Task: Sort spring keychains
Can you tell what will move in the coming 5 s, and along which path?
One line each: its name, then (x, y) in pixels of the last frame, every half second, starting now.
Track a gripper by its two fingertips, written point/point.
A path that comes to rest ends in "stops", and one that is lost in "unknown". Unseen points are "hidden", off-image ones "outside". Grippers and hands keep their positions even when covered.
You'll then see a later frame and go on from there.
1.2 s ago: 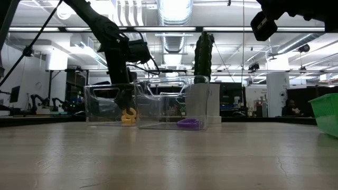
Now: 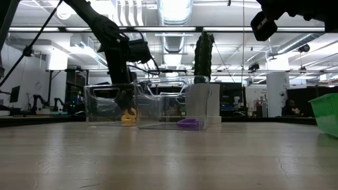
robot's left gripper: (124, 107)/(127, 107) (124, 107)/(130, 106) (135, 92)/(143, 89) (128, 18)/(132, 10) outside outside (75, 8)/outside (81, 36)/(75, 27) (85, 56)/(82, 50) stops
robot's right gripper: outside outside outside outside outside outside outside outside outside/(290, 7) (303, 3)/(289, 11) (283, 17)/(274, 22)

